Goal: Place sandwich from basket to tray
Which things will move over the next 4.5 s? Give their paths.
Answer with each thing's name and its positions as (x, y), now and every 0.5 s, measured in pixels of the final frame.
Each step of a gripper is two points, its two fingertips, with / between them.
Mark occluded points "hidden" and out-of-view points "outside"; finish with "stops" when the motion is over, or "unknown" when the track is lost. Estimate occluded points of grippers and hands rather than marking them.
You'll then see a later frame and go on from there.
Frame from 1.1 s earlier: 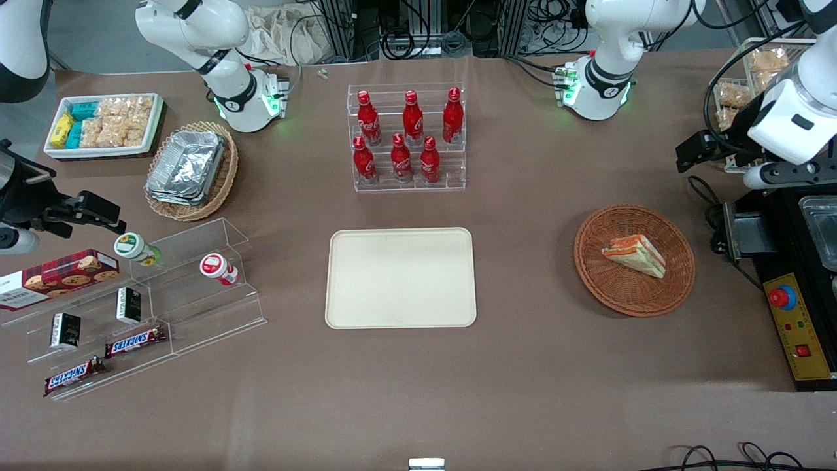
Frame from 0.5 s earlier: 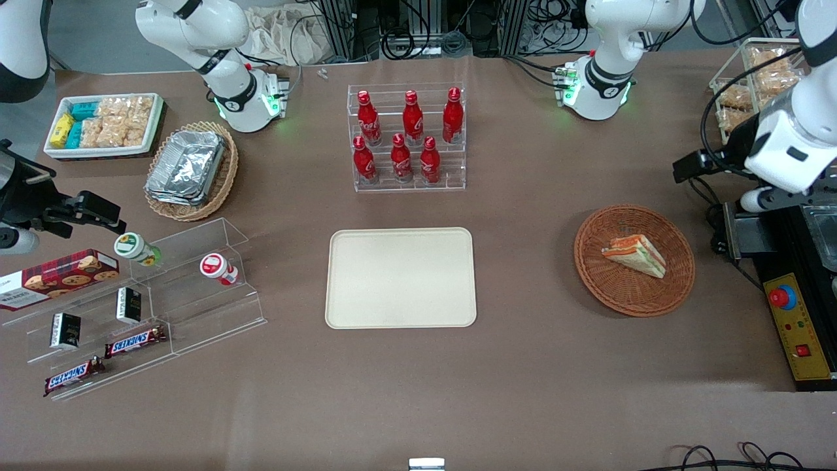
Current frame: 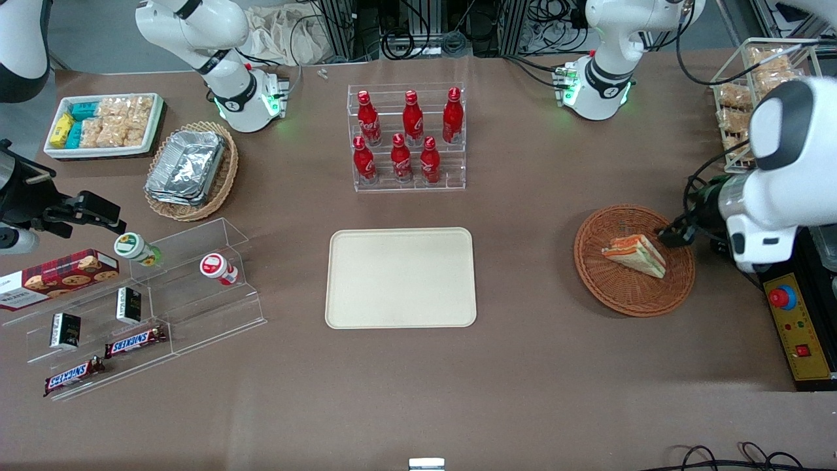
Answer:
triangular sandwich: (636, 255) (636, 255) (636, 255) (644, 246) (639, 223) (551, 232) (483, 261) (470, 270) (459, 277) (459, 277)
gripper: (663, 231)/(691, 198) (642, 256)/(657, 223) (630, 257)/(644, 228) (636, 252)/(642, 240) (647, 209)/(654, 204) (541, 199)/(550, 198) (468, 237)/(476, 237) (452, 251)/(459, 251) (451, 264)/(472, 264) (474, 257)/(516, 251)

